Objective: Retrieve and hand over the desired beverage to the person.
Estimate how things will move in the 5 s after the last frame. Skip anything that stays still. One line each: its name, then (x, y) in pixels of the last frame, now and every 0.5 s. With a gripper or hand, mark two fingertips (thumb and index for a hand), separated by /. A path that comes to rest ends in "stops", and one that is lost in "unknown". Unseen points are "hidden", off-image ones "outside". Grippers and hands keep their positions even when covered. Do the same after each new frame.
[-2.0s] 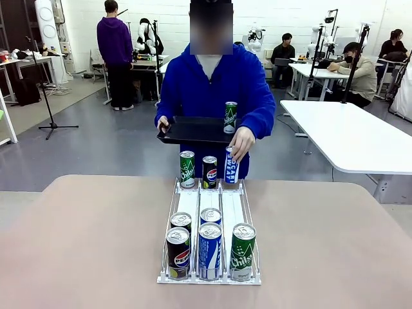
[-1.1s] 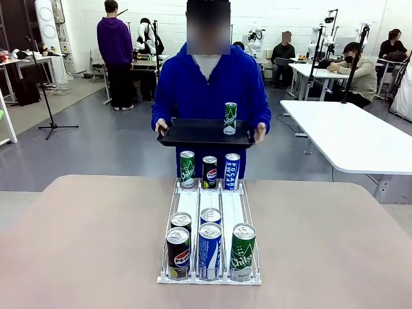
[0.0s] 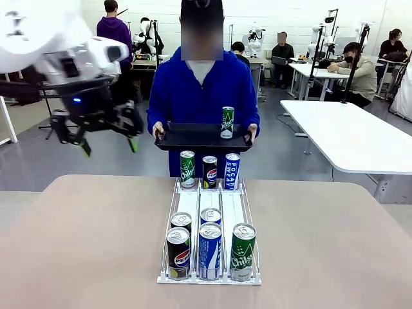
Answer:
black serving tray: (203, 137) (210, 134) (215, 132) stops
green Chilsung can: (227, 122) (231, 119) (235, 118) (238, 116) stops
hand on the left: (163, 131)/(160, 138) (166, 128)/(163, 135) (169, 126)/(166, 133) outside outside outside outside outside outside outside outside
hand on the right: (249, 130)/(247, 139) (253, 127)/(250, 136) (258, 125)/(255, 135) stops
robot's left gripper: (134, 150)/(92, 155) (168, 155)/(127, 158) (164, 153)/(122, 157) (190, 170)/(148, 171) (213, 197)/(175, 191) (229, 208)/(192, 203) (229, 222)/(192, 215) (226, 236)/(188, 230) (228, 239)/(190, 234) (226, 243)/(187, 239) (226, 243)/(187, 240)

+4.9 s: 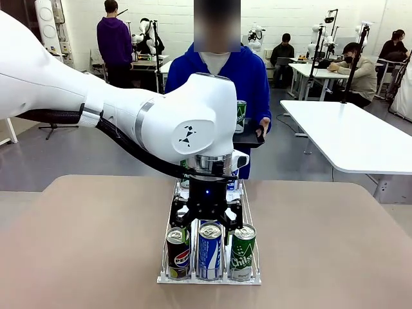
blue Pocari Sweat can: (210, 251) (210, 251) (209, 251) (208, 251) (205, 244) (200, 225) (188, 180) (186, 153) (189, 153) stops
blue Pocari Sweat can: (210, 234) (210, 234) (210, 234) (210, 234) (211, 241) (211, 251) stops
black serving tray: (218, 133) (218, 133) (218, 133) (218, 133) (219, 132) (219, 132) (220, 130) (220, 129) (214, 151) (211, 162) (208, 170)
green Chilsung can: (239, 117) (239, 117) (239, 117) (239, 117) (240, 117) (241, 116) (244, 113) (248, 112) (248, 129) (246, 139) (243, 146)
hand on the left: outside outside outside outside outside outside outside (175, 117)/(168, 124) (158, 138)/(152, 150) (152, 149)/(146, 163) (148, 158)/(142, 172)
hand on the right: (261, 124)/(257, 135) (261, 124)/(257, 135) (261, 124)/(258, 135) (261, 124)/(259, 135) (262, 124)/(259, 134) (262, 122)/(261, 134) (264, 115)/(264, 132) (271, 112)/(270, 132) (271, 132)/(274, 153) (270, 143)/(273, 163) (268, 152)/(271, 170)
robot's left gripper: (226, 243)/(187, 240) (226, 241)/(187, 238) (213, 244)/(199, 242) (209, 241)/(208, 241) (219, 241)/(198, 238) (215, 215)/(188, 210) (203, 165)/(173, 162) (201, 133)/(172, 132) (202, 136)/(174, 135) stops

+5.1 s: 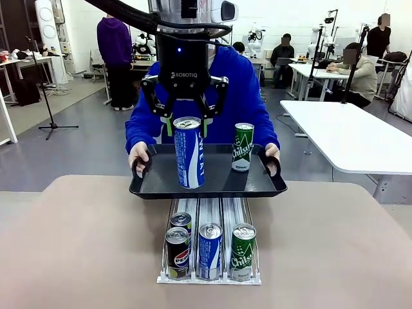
blue Pocari Sweat can: (189, 153) (189, 153) (180, 147) (170, 137) (170, 136) (172, 142) (175, 138) (178, 134) (187, 128) (220, 113) (263, 117)
black serving tray: (208, 171) (209, 172) (212, 173) (213, 172) (212, 170) (212, 167) (213, 161) (214, 155) (220, 147) (246, 129) (273, 127)
green Chilsung can: (243, 147) (245, 148) (249, 149) (250, 148) (249, 146) (249, 143) (249, 138) (249, 133) (252, 126) (270, 109) (286, 107)
hand on the left: (147, 160)/(141, 174) (147, 158)/(142, 174) (148, 155)/(145, 172) (148, 153)/(145, 171) (147, 151)/(144, 169) (146, 148)/(144, 166) (149, 143)/(147, 160) (151, 138)/(150, 154) (160, 132)/(159, 146) (192, 122)/(194, 133) (236, 126)/(240, 135)
hand on the right: (267, 153)/(271, 172) (271, 155)/(275, 174) (275, 157)/(279, 175) (276, 158)/(280, 175) (276, 156)/(279, 173) (275, 153)/(279, 170) (275, 148)/(277, 164) (275, 143)/(276, 158) (275, 134)/(278, 149) (278, 115)/(291, 126) (292, 112)/(302, 120)
robot's left gripper: (202, 136)/(174, 134) (202, 136)/(174, 134) (194, 134)/(168, 133) (178, 119)/(156, 121) (179, 126)/(159, 126) (184, 132)/(163, 130) (189, 134)/(159, 131) (190, 129)/(157, 127) (189, 118)/(154, 114) (171, 108)/(134, 101) (138, 124)/(105, 120)

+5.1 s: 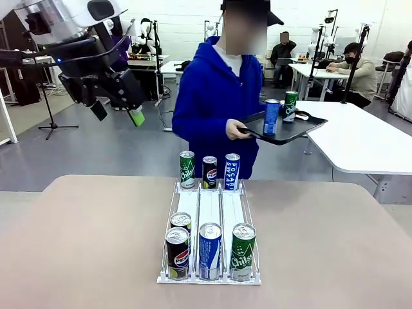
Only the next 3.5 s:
blue Pocari Sweat can: (271, 117) (297, 118) (327, 122) (347, 133) (361, 136) (371, 138) stops
black serving tray: (278, 126) (295, 124) (319, 127) (337, 136) (350, 140) (358, 142) stops
green Chilsung can: (290, 107) (299, 106) (309, 111) (320, 119) (335, 122) (344, 124) stops
hand on the left: (245, 126)/(250, 136) (279, 129)/(281, 136) (322, 137)/(319, 144) (351, 151)/(348, 157) (365, 154)/(362, 161) (375, 157)/(371, 164) stops
hand on the right: (295, 112)/(305, 118) (286, 105)/(296, 109) (302, 111)/(301, 116) (313, 120)/(312, 124) (327, 123)/(326, 127) (336, 125)/(335, 129) stops
robot's left gripper: (138, 124)/(105, 120) (146, 121)/(112, 116) (140, 117)/(108, 113) (24, 96)/(12, 99) outside (11, 105)/outside stops

